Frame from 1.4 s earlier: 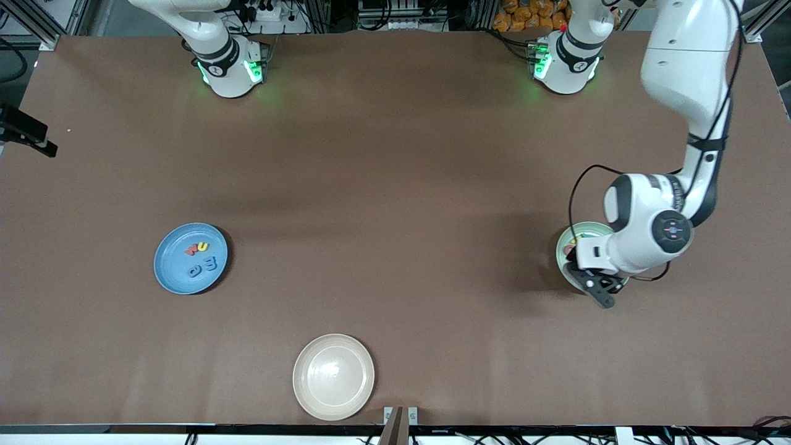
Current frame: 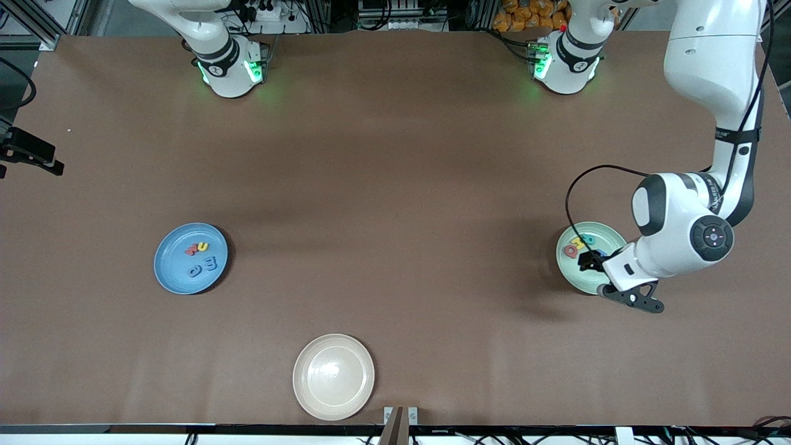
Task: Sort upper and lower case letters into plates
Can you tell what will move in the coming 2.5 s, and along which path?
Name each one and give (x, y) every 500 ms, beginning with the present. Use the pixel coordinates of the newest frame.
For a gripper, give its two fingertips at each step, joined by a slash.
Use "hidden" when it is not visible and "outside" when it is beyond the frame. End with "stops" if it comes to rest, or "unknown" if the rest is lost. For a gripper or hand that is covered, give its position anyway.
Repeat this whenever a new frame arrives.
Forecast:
robot's left gripper: (583, 269)/(618, 280) (561, 283)/(597, 281) (588, 269)/(629, 265) (629, 204)/(678, 205) (661, 182)/(710, 180) (666, 179)/(715, 177)

